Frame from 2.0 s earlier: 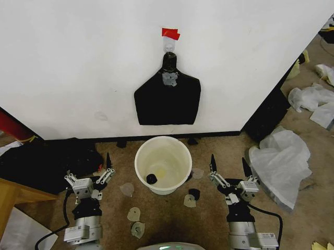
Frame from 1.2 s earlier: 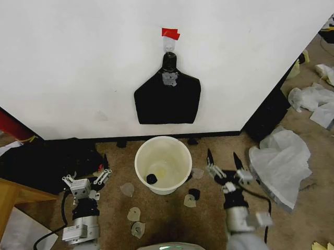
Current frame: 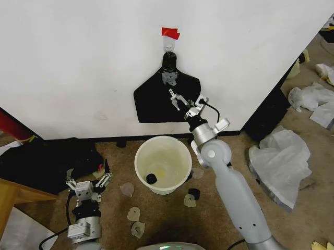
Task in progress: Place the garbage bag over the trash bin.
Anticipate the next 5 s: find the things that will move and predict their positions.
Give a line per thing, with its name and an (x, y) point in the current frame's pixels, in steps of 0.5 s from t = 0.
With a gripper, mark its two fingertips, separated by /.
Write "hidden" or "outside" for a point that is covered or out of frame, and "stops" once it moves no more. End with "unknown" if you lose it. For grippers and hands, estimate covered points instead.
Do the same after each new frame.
black garbage bag: (168, 97) (168, 97) (164, 96) (164, 96) (165, 96) (168, 98) (171, 107) (172, 118) (173, 126) (172, 128) (170, 117)
robot's left gripper: (78, 163)/(106, 158) (77, 163)/(104, 159) (75, 162)/(103, 157) (74, 161)/(103, 156) (77, 160)/(105, 156) (79, 158)/(107, 154) (79, 158)/(107, 154) (80, 157)/(107, 153) (77, 159)/(105, 154) (76, 160)/(104, 155) (82, 142)/(110, 139)
robot's right gripper: (179, 87)/(169, 81) (176, 80)/(166, 75) (173, 77)/(169, 75) (174, 77)/(174, 77) (174, 102)/(174, 102) (182, 126)/(182, 126) (181, 149)/(181, 149) (181, 171)/(181, 171) (182, 191)/(182, 191) (184, 198)/(184, 198) (183, 160)/(183, 160)

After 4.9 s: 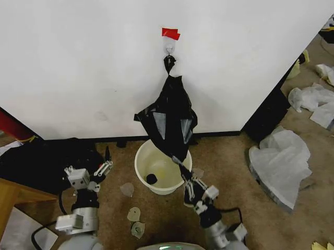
black garbage bag: (170, 117) (174, 115) (173, 115) (173, 115) (172, 115) (170, 114) (168, 114) (170, 114) (169, 115) (170, 118) (173, 132)
robot's left gripper: (79, 148)/(107, 144) (125, 118)/(149, 121) (153, 117)/(173, 120) (156, 115)/(168, 115) (162, 114)/(164, 114) (158, 111)/(158, 111) (158, 112)/(158, 112) (164, 115)/(164, 115) (163, 114)/(163, 114) (158, 112)/(158, 112) (155, 142)/(156, 142)
robot's right gripper: (182, 163)/(182, 163) (181, 157)/(181, 157) (185, 156)/(185, 156) (186, 156)/(186, 156) (187, 155)/(187, 155) (194, 166)/(188, 169) (215, 140)/(199, 147) (203, 125)/(190, 130) (195, 124)/(193, 125) (195, 125)/(195, 125) (203, 153)/(203, 153)

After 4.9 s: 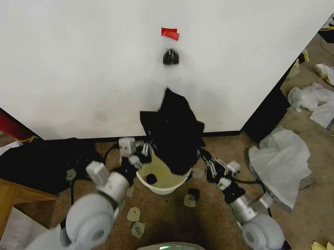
black garbage bag: (173, 133) (170, 127) (168, 120) (166, 119) (165, 125) (167, 138) (167, 148) (161, 154) (159, 163) (159, 170) (160, 176)
robot's left gripper: (154, 134)/(154, 134) (155, 136)/(155, 136) (130, 117)/(130, 117) (111, 101)/(111, 101) (112, 104)/(112, 104) (126, 124)/(126, 124) (132, 130)/(132, 130) (123, 140)/(124, 140) (126, 155)/(126, 154) (125, 167)/(125, 167) (126, 178)/(126, 178)
robot's right gripper: (202, 148)/(202, 148) (210, 141)/(210, 141) (219, 123)/(218, 123) (220, 127)/(220, 127) (227, 125)/(227, 125) (212, 134)/(212, 134) (198, 143)/(198, 143) (191, 161)/(191, 161) (192, 171)/(192, 171) (189, 184)/(189, 184) (190, 187)/(190, 187)

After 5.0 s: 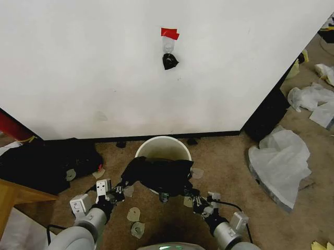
robot's left gripper: (126, 178)/(126, 178) (123, 183)/(123, 183) (128, 174)/(128, 174) (124, 173)/(126, 173) (113, 186)/(128, 186) (106, 171)/(130, 169) (129, 143)/(150, 152) (154, 128)/(168, 141) (158, 126)/(167, 140) (155, 133)/(160, 141) (161, 138)/(162, 140)
robot's right gripper: (190, 187)/(190, 187) (188, 185)/(188, 185) (195, 176)/(195, 176) (197, 174)/(197, 174) (209, 179)/(200, 180) (228, 179)/(209, 183) (242, 159)/(217, 165) (264, 166)/(237, 167) (271, 168)/(243, 168) stops

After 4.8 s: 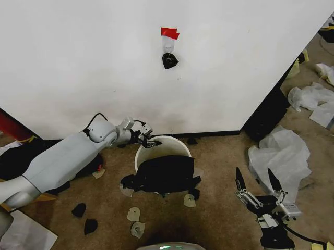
black garbage bag: (164, 174) (165, 172) (165, 169) (167, 167) (172, 164) (174, 159) (174, 164) (173, 164) (175, 160) stops
white trash bin: (163, 165) (161, 163) (158, 162) (157, 161) (161, 164) (163, 158) (163, 163) (162, 163) (165, 161) stops
robot's left gripper: (159, 136)/(162, 141) (163, 139)/(163, 140) (150, 136)/(150, 136) (139, 148)/(140, 148) (137, 155)/(138, 154) (140, 155)/(141, 155) (139, 161)/(140, 161) (140, 164)/(142, 164) (134, 161)/(145, 157) (149, 151)/(172, 154) (175, 152)/(196, 163)
robot's right gripper: (269, 168)/(242, 168) (270, 168)/(243, 168) (266, 169)/(240, 168) (265, 170)/(239, 169) (261, 173)/(236, 172) (258, 175)/(234, 174) (259, 176)/(235, 174) (259, 176)/(235, 174) (257, 176)/(234, 174) (264, 176)/(240, 172) (267, 175)/(244, 170)

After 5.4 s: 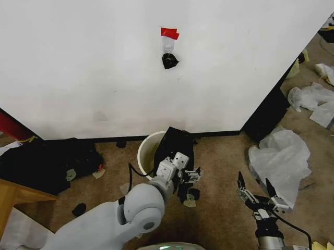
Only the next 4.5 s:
robot's left gripper: (178, 155)/(198, 167) (189, 153)/(201, 159) (189, 155)/(190, 156) (178, 154)/(178, 154) (182, 149)/(182, 149) (179, 149)/(179, 149) (177, 152)/(177, 152) (175, 151)/(175, 151) stops
robot's right gripper: (267, 177)/(244, 172) (268, 177)/(245, 172) (266, 177)/(244, 171) (255, 171)/(233, 168) (230, 153)/(210, 152) (211, 147)/(193, 146) (200, 145)/(184, 144) (194, 149)/(178, 147) (188, 151)/(181, 150) (185, 152)/(185, 152)

